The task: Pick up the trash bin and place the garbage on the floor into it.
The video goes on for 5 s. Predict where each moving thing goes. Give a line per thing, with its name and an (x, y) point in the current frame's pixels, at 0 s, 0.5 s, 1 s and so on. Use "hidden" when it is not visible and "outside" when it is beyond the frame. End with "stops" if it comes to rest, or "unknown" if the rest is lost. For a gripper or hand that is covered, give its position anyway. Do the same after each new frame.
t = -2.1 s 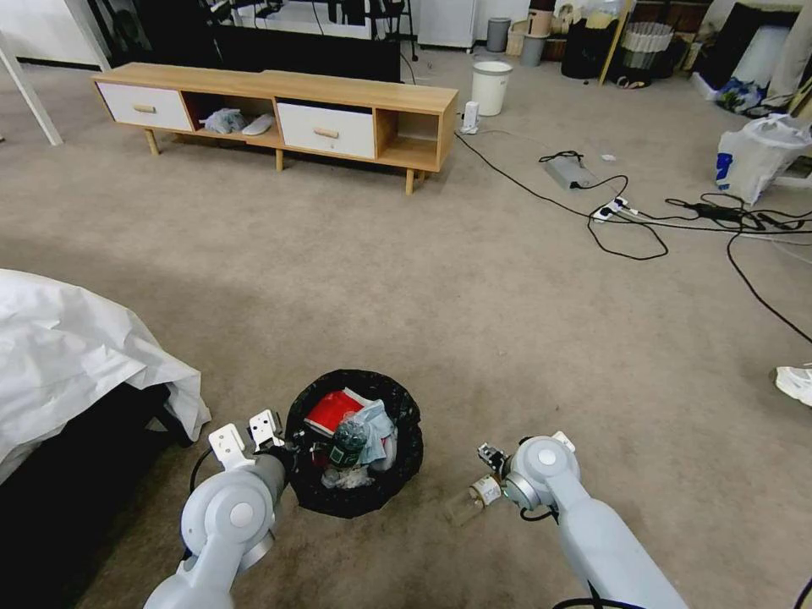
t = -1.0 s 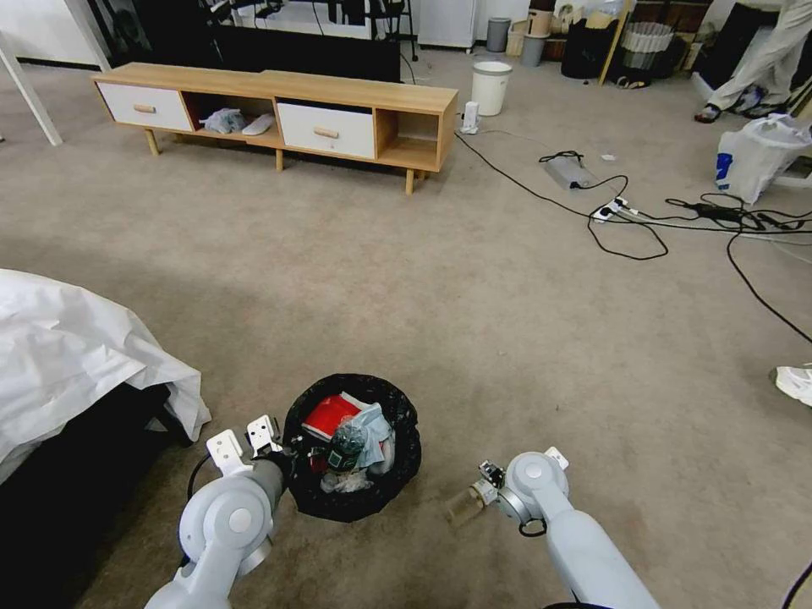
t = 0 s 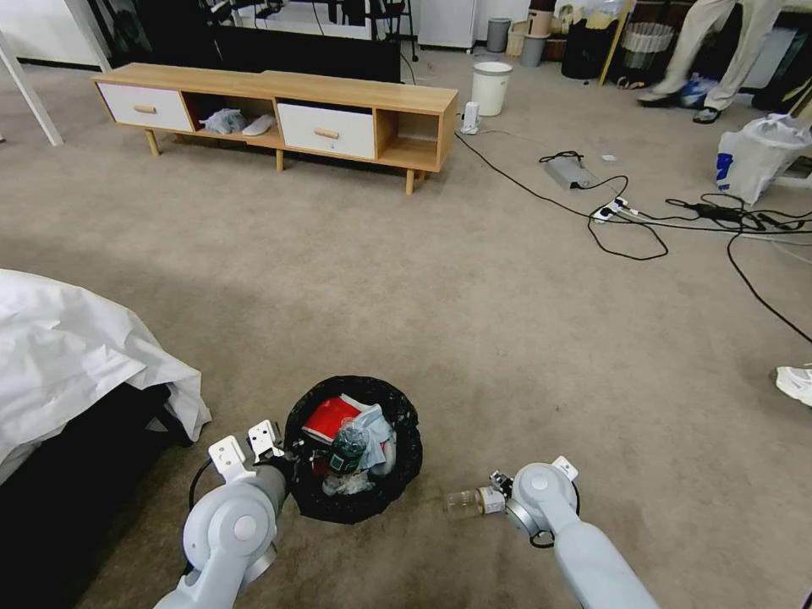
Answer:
trash bin with black liner: (353, 449) (353, 450) (352, 451) (352, 451) (352, 451) (353, 450) (355, 449) (361, 446) (370, 443) (382, 442) (392, 444)
clear bottle with green cap: (485, 501) (484, 501) (483, 501) (484, 500) (484, 501) (486, 499) (508, 472) (546, 438) (560, 412) (543, 379) (502, 354)
robot's left gripper: (304, 446) (304, 446) (302, 448) (301, 449) (302, 448) (304, 448) (306, 446) (311, 440) (322, 434) (333, 432) (341, 434)
robot's right gripper: (514, 502) (508, 505) (497, 507) (488, 501) (485, 498) (485, 496) (499, 472) (549, 444) (569, 419) (546, 382) (512, 362)

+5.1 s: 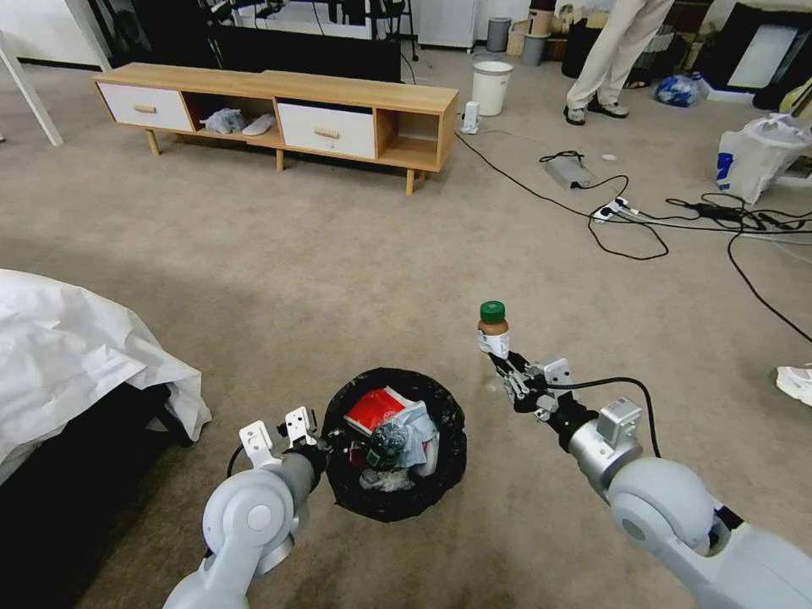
trash bin with black liner: (395, 444) (405, 439) (407, 438) (408, 438) (409, 437) (409, 437) (409, 437) (411, 435) (414, 431) (416, 426) (416, 424)
clear bottle with green cap: (494, 349) (474, 338) (465, 332) (456, 331) (446, 335) (440, 338) (435, 342) (431, 349) (427, 361) (424, 373) (422, 380)
robot's left gripper: (341, 434) (353, 428) (354, 428) (355, 428) (356, 426) (358, 427) (357, 427) (361, 427) (363, 419) stops
robot's right gripper: (506, 360) (485, 349) (480, 342) (474, 343) (464, 348) (455, 354) (449, 357) (449, 370) (447, 383) (441, 384) (442, 391)

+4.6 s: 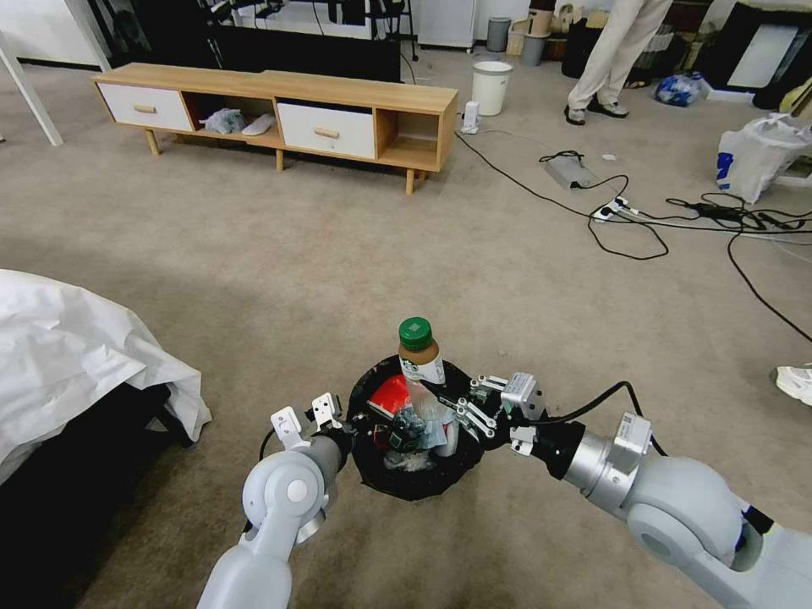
clear bottle with green cap: (422, 373) (422, 382) (422, 390) (417, 392) (413, 387) (418, 385) (422, 382) (424, 388) (422, 391) (421, 394) (419, 398)
robot's right gripper: (441, 384) (441, 394) (441, 403) (435, 402) (428, 396) (433, 394) (439, 394) (439, 398) (438, 398) (431, 401) (430, 404)

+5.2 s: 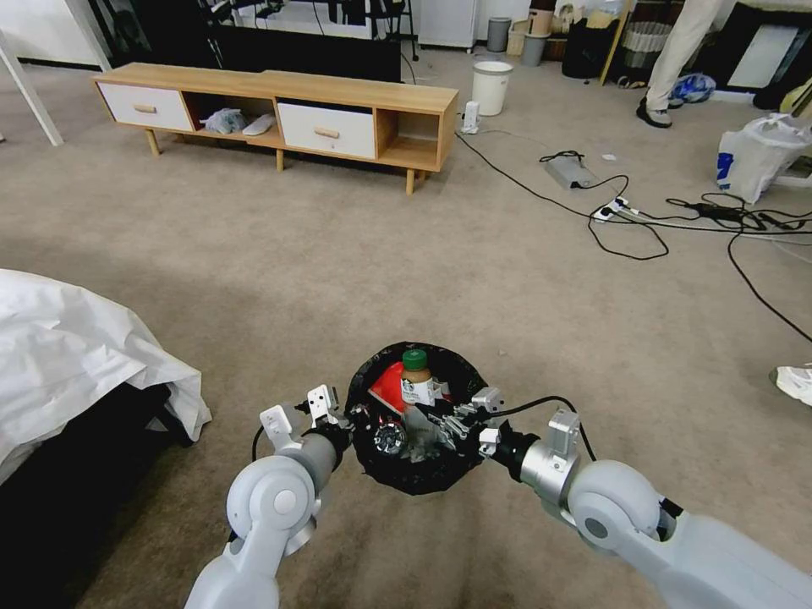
clear bottle with green cap: (419, 401) (416, 405) (407, 413) (407, 417) (404, 420) (401, 421) (396, 422) (394, 425) (400, 430) (405, 433) (407, 433)
robot's left gripper: (366, 407) (366, 406) (366, 407) (367, 406) (364, 407) (358, 409) (355, 412) (352, 415) (356, 417) (359, 419) (363, 417)
robot's right gripper: (431, 407) (429, 411) (431, 412) (434, 412) (433, 407) (446, 377) (469, 355) (534, 346) (593, 370) (618, 407) (626, 422)

